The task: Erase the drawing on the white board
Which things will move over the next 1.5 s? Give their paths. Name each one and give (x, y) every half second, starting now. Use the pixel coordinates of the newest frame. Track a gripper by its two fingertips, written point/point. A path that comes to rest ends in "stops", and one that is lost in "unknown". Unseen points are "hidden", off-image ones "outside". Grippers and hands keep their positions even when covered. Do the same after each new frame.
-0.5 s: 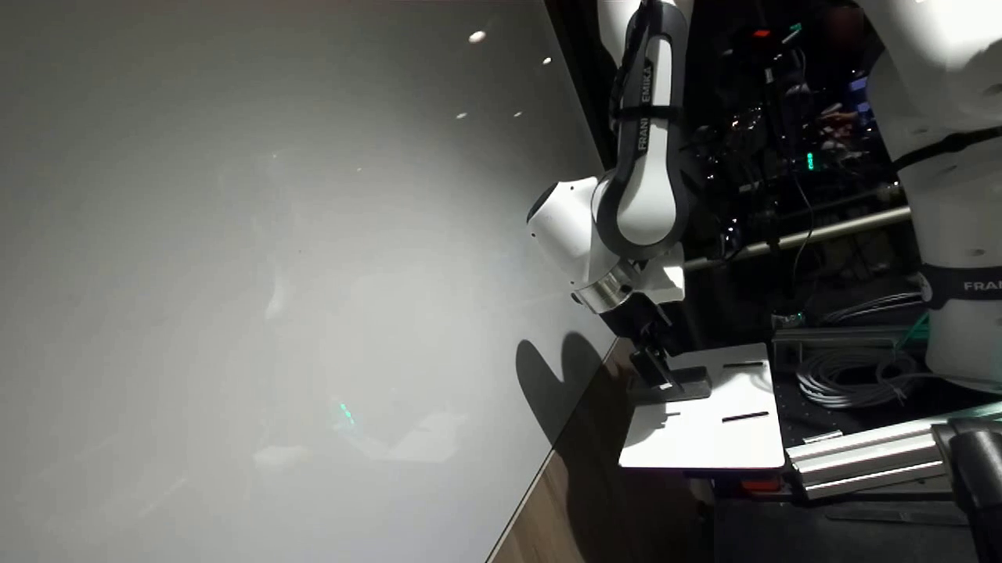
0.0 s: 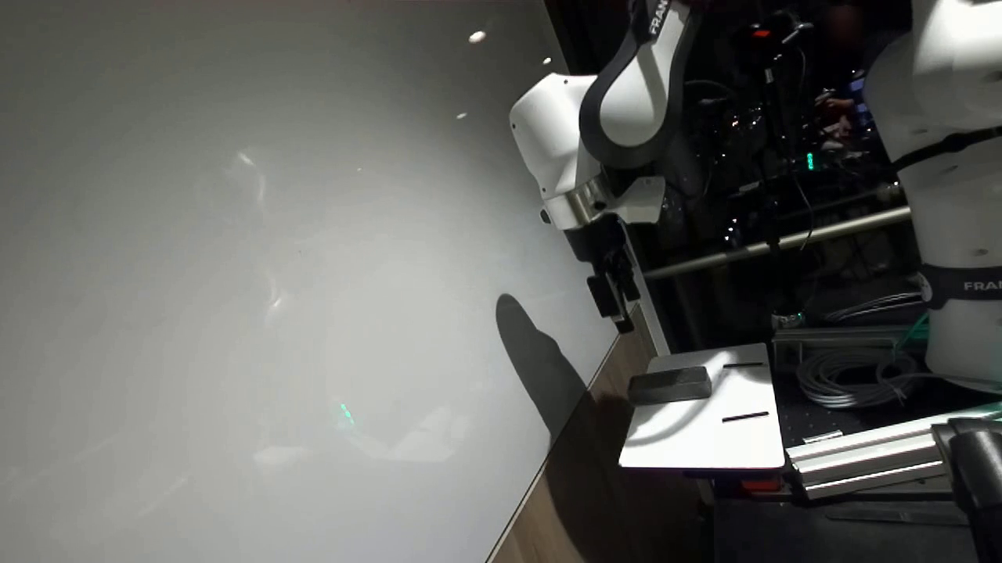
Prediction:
gripper: (631, 299)/(626, 329) (605, 226)/(598, 249) (600, 219)/(590, 239) (600, 219)/(591, 239)

